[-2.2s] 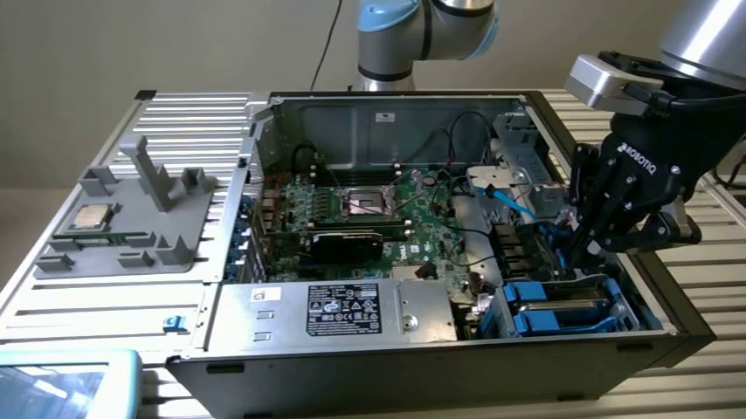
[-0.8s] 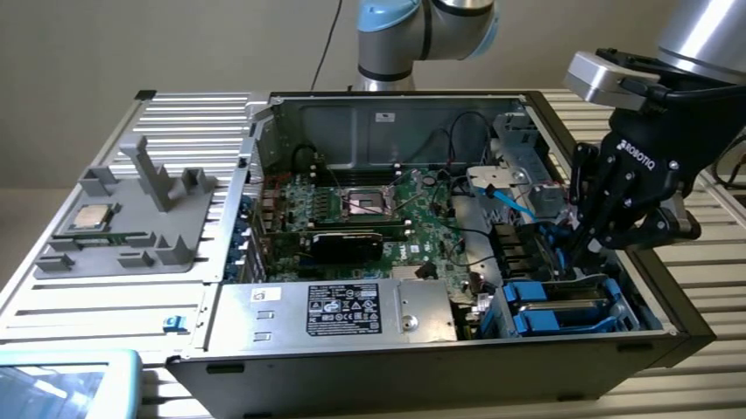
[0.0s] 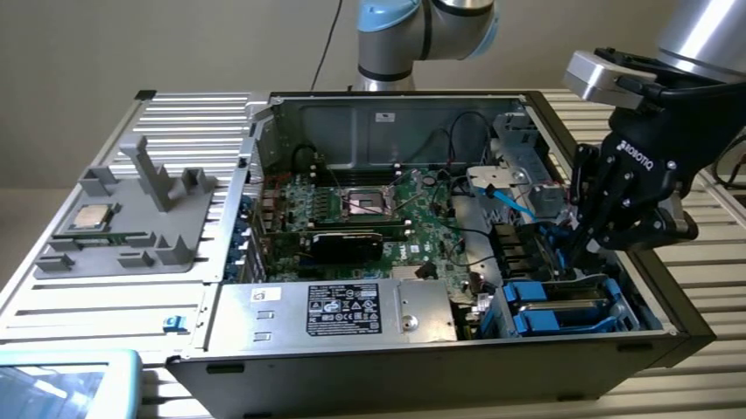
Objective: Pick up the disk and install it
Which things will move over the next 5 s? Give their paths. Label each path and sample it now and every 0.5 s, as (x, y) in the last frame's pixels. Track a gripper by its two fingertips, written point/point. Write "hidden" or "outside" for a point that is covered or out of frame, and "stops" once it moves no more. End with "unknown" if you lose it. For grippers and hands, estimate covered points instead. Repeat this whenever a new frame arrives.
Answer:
gripper: (575, 257)/(579, 262) (577, 258)/(580, 263) (578, 264)/(582, 269) (577, 266)/(580, 271) (574, 269)/(577, 274) (572, 271)/(575, 276) stops

